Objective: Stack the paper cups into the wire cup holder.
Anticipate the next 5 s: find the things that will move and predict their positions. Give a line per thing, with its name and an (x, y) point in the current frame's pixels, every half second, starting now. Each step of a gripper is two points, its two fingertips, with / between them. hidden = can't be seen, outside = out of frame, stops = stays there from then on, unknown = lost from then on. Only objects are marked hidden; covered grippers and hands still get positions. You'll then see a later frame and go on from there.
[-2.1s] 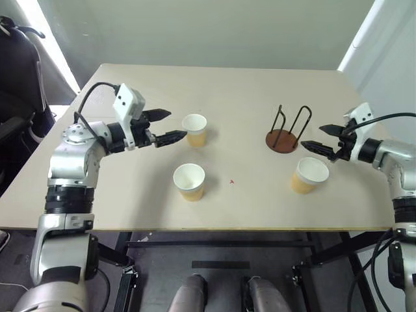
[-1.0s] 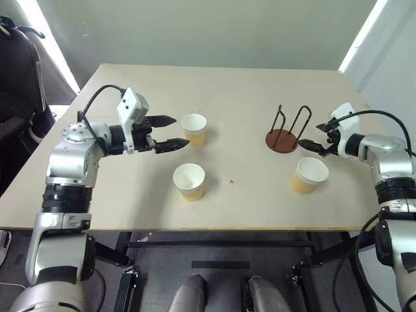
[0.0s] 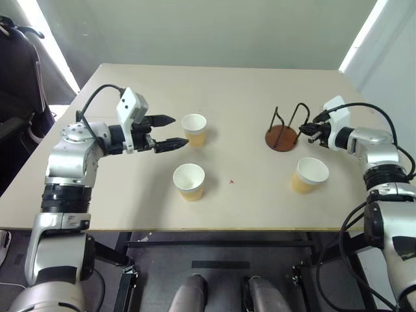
wire cup holder with wooden base: (285, 129) (273, 131) (255, 143) (251, 151) (246, 159) (242, 164) stops
left gripper: (176, 120)/(189, 140) (177, 123)/(190, 145) (178, 126)/(189, 147) (176, 133)/(182, 157) (177, 134)/(183, 157) (177, 133)/(183, 157) (176, 131)/(183, 155) (174, 126)/(181, 151) (175, 135)/(175, 165) (180, 163)/(173, 193) (182, 177)/(172, 204)
right gripper: (302, 126)/(299, 129) (289, 125)/(287, 127) (271, 137)/(269, 139) (267, 145)/(265, 147) (262, 152)/(259, 155) (260, 150)/(252, 160) (272, 138)/(258, 156) (273, 127)/(260, 146) (270, 116)/(261, 140) (292, 108)/(285, 136) (299, 106)/(290, 134)

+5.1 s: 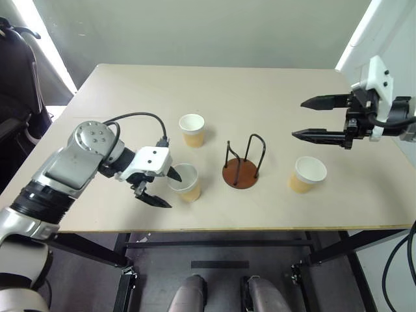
yellow and white paper cup: (185, 182) (183, 184) (183, 185) (183, 185) (183, 185) (183, 185) (182, 183) (183, 177) (197, 141) (215, 113) (231, 113)
left gripper: (182, 181)/(172, 207) (187, 168)/(184, 175) (188, 154)/(188, 156) (187, 153)/(179, 175) (188, 164)/(174, 195) (187, 176)/(171, 202) (179, 187)/(170, 200) (179, 185)/(177, 189) (195, 150)/(194, 153) (213, 124)/(212, 127) (227, 122)/(226, 126)
right gripper: (300, 105)/(291, 134) (300, 111)/(291, 140) (299, 114)/(291, 143) (299, 119)/(293, 147) (303, 119)/(298, 149) (306, 119)/(301, 148) (307, 122)/(302, 151) (306, 131)/(304, 161) stops

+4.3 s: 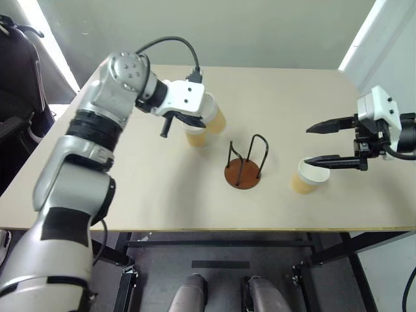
yellow and white paper cup: (208, 114) (224, 113) (239, 112) (243, 120) (247, 131) (248, 161) (248, 161) (248, 161) (248, 161) (247, 161) (243, 161)
yellow and white paper cup: (309, 175) (311, 175) (313, 176) (313, 176) (313, 176) (313, 176) (313, 176) (313, 176) (313, 174) (313, 159) (315, 95)
left gripper: (207, 124)/(205, 127) (220, 123)/(220, 127) (234, 121)/(234, 126) (237, 129)/(237, 133) (240, 138)/(240, 143) (248, 124)/(237, 150) (230, 100)/(224, 133) (215, 91)/(213, 124) (206, 98)/(205, 130) (199, 108)/(198, 141) (197, 113)/(196, 144)
right gripper: (306, 131)/(304, 161) (305, 133)/(302, 163) (304, 135)/(301, 165) (304, 136)/(301, 166) (306, 135)/(302, 165) (306, 134)/(302, 164) (305, 140)/(300, 169) (305, 156)/(303, 184) (309, 170)/(307, 187) (311, 169)/(308, 173) (310, 109)/(307, 114)

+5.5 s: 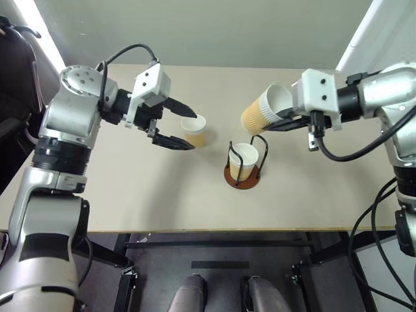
yellow and white paper cup: (267, 109) (252, 128) (254, 136) (246, 153) (244, 157) stops
yellow and white paper cup: (194, 130) (194, 130) (194, 130) (194, 130) (194, 130) (194, 130) (194, 130) (194, 130) (194, 130) (207, 111) (220, 91)
left gripper: (197, 117)/(195, 148) (196, 118)/(194, 149) (195, 118)/(193, 149) (196, 118)/(193, 149) (195, 117)/(192, 147) (191, 117)/(188, 145) (189, 122)/(185, 146) (192, 125)/(189, 149) (193, 127)/(190, 148) (208, 114)/(206, 127) (223, 101)/(222, 106)
right gripper: (265, 124)/(262, 129) (254, 140)/(251, 145) (257, 147)/(254, 153) (246, 145)/(251, 163) (246, 111)/(248, 143) (260, 79)/(254, 115) (277, 78)/(269, 112) (278, 89)/(272, 124) (280, 93)/(275, 129) (285, 103)/(281, 138) (290, 112)/(287, 146)

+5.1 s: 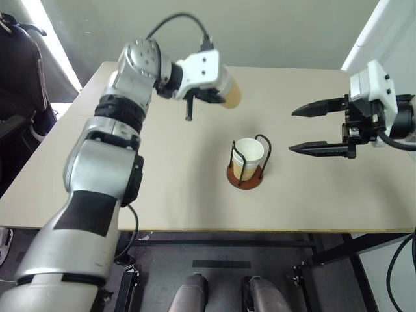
yellow and white paper cup: (223, 87) (228, 98) (236, 117) (242, 125) (246, 130) (244, 135) (250, 138) (250, 140) (250, 145) (250, 151) (250, 151)
left gripper: (226, 98)/(225, 102) (227, 110)/(228, 114) (232, 126)/(233, 131) (238, 133)/(240, 138) (242, 137)/(244, 142) (241, 142)/(242, 147) (249, 143)/(246, 153) (256, 124)/(245, 154) (240, 105)/(238, 134) (225, 86)/(231, 114) (174, 86)/(191, 103)
right gripper: (291, 114)/(289, 148) (286, 120)/(283, 154) (284, 122)/(279, 154) (284, 126)/(279, 158) (287, 127)/(281, 160) (293, 120)/(288, 154) (294, 123)/(290, 155) (296, 123)/(291, 155) (298, 120)/(290, 149) (299, 117)/(289, 142) (308, 116)/(293, 134)

